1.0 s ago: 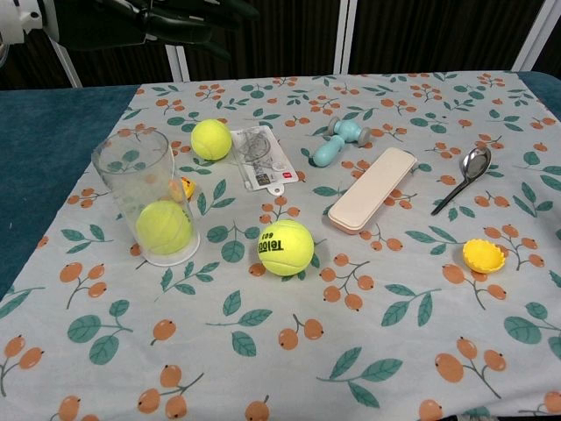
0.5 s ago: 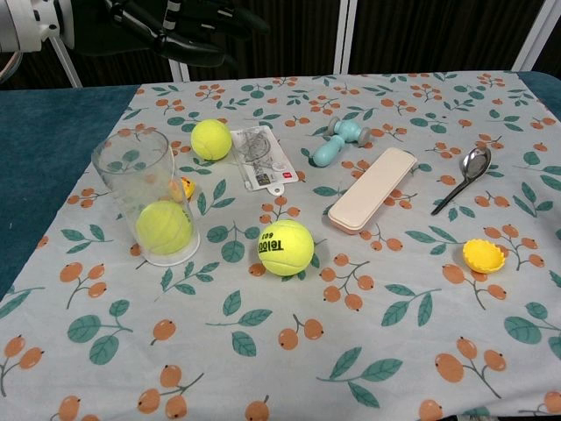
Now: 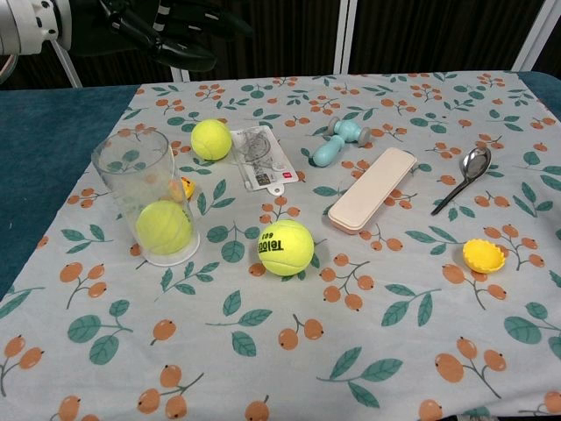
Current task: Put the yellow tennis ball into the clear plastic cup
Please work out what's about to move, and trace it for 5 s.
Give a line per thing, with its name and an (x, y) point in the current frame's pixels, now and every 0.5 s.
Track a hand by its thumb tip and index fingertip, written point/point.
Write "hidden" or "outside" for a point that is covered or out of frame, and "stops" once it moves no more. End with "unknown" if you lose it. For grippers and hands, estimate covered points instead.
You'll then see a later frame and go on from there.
yellow tennis ball: (211, 139) (211, 139) (211, 139) (211, 139) (211, 139) (211, 139) (203, 143) (196, 102) (167, 33) (110, 22) (107, 87)
black five-fingered robot hand: (215, 62)/(252, 32) (175, 67)/(210, 18) (105, 88)/(142, 19) (139, 114)/(174, 51) (186, 145)/(219, 83) (209, 158)/(240, 109) (209, 160)/(233, 131) (207, 117)/(222, 97) (179, 47)/(200, 27) (117, 37)/(160, 28) (111, 107)/(154, 99)

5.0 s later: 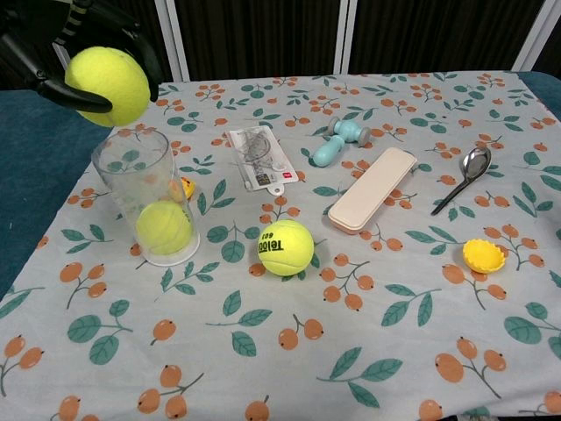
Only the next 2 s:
yellow tennis ball: (107, 87) (140, 175) (146, 190) stops
black five-fingered robot hand: (111, 107)/(154, 99) (96, 148)/(176, 99) (96, 114)/(188, 44) outside outside

